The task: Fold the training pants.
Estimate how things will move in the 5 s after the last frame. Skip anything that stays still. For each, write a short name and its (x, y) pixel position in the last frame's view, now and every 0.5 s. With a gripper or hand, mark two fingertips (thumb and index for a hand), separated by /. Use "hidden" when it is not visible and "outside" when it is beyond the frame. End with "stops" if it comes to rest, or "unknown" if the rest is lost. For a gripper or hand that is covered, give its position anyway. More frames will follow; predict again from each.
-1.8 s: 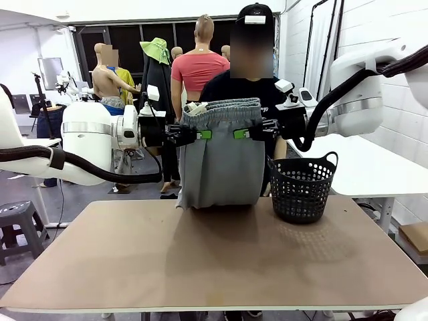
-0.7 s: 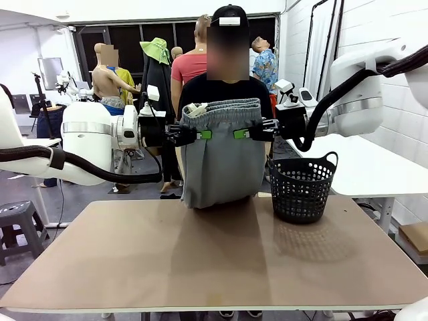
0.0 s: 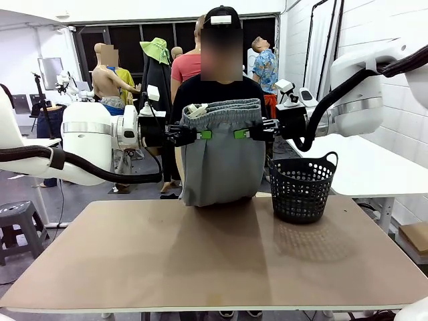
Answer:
gray training pants: (223, 153) (223, 153) (222, 157) (222, 161) (222, 162) (222, 163) (222, 161) (222, 164) (223, 165) stops
hand on the right: outside outside outside outside outside outside outside outside outside (258, 115)/(260, 122) (255, 106)/(256, 113)

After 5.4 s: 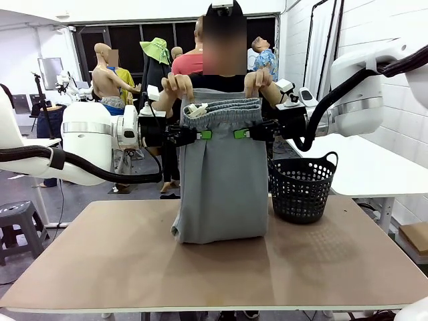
hand on the left: (187, 93)/(191, 100) (185, 98)/(188, 104) (195, 99)/(199, 101) (207, 98)/(212, 95) (218, 100)/(224, 95) (223, 111)/(231, 117) (221, 111)/(227, 117) stops
hand on the right: (251, 92)/(248, 98) (243, 102)/(244, 113) (241, 105)/(241, 118) (240, 106)/(239, 119) (239, 108)/(236, 120) (238, 108)/(234, 119) (238, 100)/(234, 104) (259, 82)/(260, 70) outside outside outside

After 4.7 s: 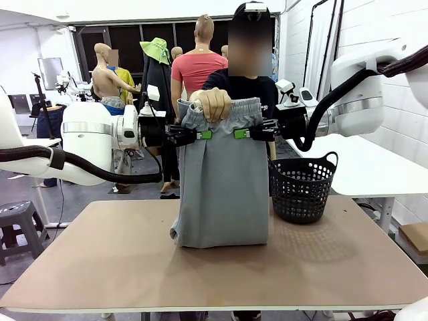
hand on the left: (221, 111)/(226, 117) (223, 112)/(227, 118) (221, 111)/(225, 117) (221, 111)/(226, 117) (225, 111)/(230, 117) (226, 113)/(230, 120) (227, 114)/(231, 121) (228, 115)/(232, 122) stops
robot's left gripper: (212, 134)/(212, 133) (212, 136)/(211, 133) (209, 139)/(208, 131) (203, 141)/(201, 129) (197, 142)/(194, 130) (191, 141)/(186, 129) (191, 144)/(185, 133) (185, 145)/(178, 134) (187, 146)/(181, 134) (191, 153)/(189, 141) (194, 154)/(192, 142)
robot's right gripper: (234, 134)/(234, 135) (234, 134)/(235, 136) (237, 131)/(239, 137) (239, 129)/(242, 138) (245, 129)/(247, 138) (258, 131)/(258, 139) (265, 128)/(264, 136) (263, 131)/(261, 139) (258, 135)/(258, 142) (257, 135)/(259, 141) (258, 135)/(264, 141)

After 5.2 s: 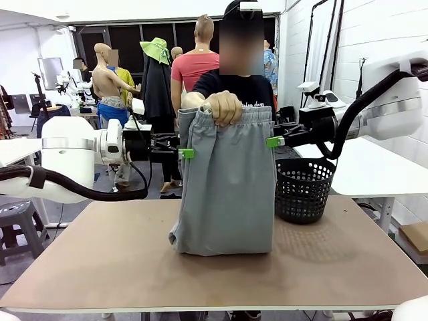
hand on the left: (231, 116)/(235, 122) (232, 116)/(236, 123) (231, 117)/(235, 124) (229, 116)/(233, 122) (229, 114)/(233, 121) (229, 113)/(233, 120) (230, 113)/(234, 119) (229, 112)/(234, 119) (228, 114)/(232, 121) (227, 118)/(231, 125) (229, 113)/(239, 114)
robot's left gripper: (195, 154)/(193, 141) (198, 150)/(196, 138) (202, 149)/(201, 139) (207, 149)/(206, 139) (212, 148)/(210, 139) (216, 141)/(210, 134) (224, 139)/(219, 133) (218, 133)/(215, 129) (215, 136)/(215, 135) (215, 141)/(214, 140) (215, 140)/(214, 139)
robot's right gripper: (259, 137)/(266, 143) (253, 134)/(257, 143) (247, 134)/(251, 143) (239, 140)/(244, 147) (236, 137)/(240, 144) (235, 135)/(237, 142) (233, 131)/(235, 136) (233, 134)/(234, 136) (234, 136)/(234, 136) (235, 139)/(235, 139) (235, 139)/(235, 140)

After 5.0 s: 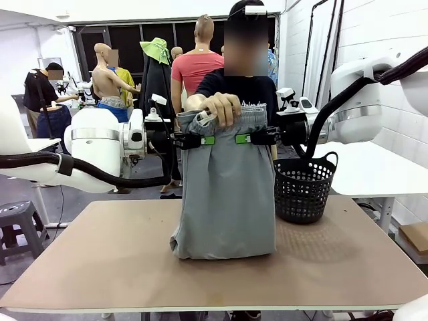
gray training pants: (225, 183) (225, 183) (225, 183) (225, 183) (225, 183) (225, 183) (225, 183) (224, 183) (214, 186) (212, 188) (209, 176)
black perforated basket: (302, 189) (302, 189) (302, 189) (302, 189) (302, 189) (302, 189) (302, 189) (302, 189) (301, 189) (306, 165) (318, 148)
hand on the left: (229, 113)/(239, 114) (250, 90)/(249, 78) outside outside outside outside outside outside (274, 160)/(274, 175) (279, 149)/(289, 156) (312, 132)/(321, 138)
hand on the right: outside outside outside outside outside outside outside (313, 156)/(326, 156) (317, 163)/(330, 159) outside (302, 126)/(311, 124)
robot's left gripper: (215, 140)/(214, 139) (215, 140)/(214, 139) (215, 140)/(214, 139) (215, 140)/(214, 139) (215, 140)/(214, 139) (215, 140)/(214, 139) (215, 140)/(214, 139) (213, 140)/(213, 139) (201, 142)/(201, 141) (199, 145)/(199, 144) (199, 132)/(199, 132)
robot's right gripper: (235, 139)/(235, 140) (235, 139)/(235, 140) (235, 139)/(235, 140) (235, 139)/(235, 140) (235, 139)/(235, 140) (235, 139)/(235, 140) (235, 139)/(235, 140) (233, 140)/(233, 140) (221, 142)/(221, 143) (220, 144)/(220, 144) (219, 134)/(219, 134)

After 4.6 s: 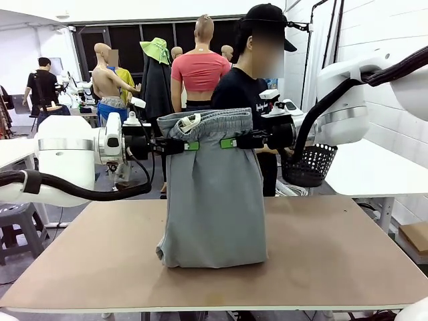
gray training pants: (212, 189) (208, 172) (208, 167) (208, 163) (208, 160) (209, 143) (209, 160) (210, 168) (211, 180) (211, 190) (211, 200)
black perforated basket: (307, 160) (320, 145) (327, 144) (333, 146) (338, 148) stops
hand on the left: (280, 147)/(292, 152) (320, 128)/(329, 134) (320, 138)/(328, 144) (310, 155)/(317, 160) (301, 172)/(306, 177) (278, 199)/(276, 208) outside outside outside outside outside
hand on the right: outside (302, 126)/(311, 124) (299, 132)/(307, 131) (295, 139)/(302, 140) (292, 146)/(297, 148) outside outside outside outside outside outside
robot's left gripper: (199, 145)/(199, 145) (200, 125)/(199, 125) (200, 107)/(199, 106) (201, 112)/(200, 111) (203, 109)/(203, 108) (204, 97)/(204, 97) (205, 119)/(205, 119) (202, 132)/(202, 132) (203, 153)/(203, 154) (203, 153)/(203, 154) (203, 177)/(203, 178)
robot's right gripper: (220, 144)/(220, 145) (218, 128)/(219, 128) (217, 109)/(218, 110) (218, 113)/(218, 114) (219, 110)/(219, 110) (219, 102)/(219, 102) (218, 125)/(219, 125) (220, 135)/(220, 135) (221, 156)/(222, 156) (222, 156)/(222, 155) (223, 178)/(223, 177)

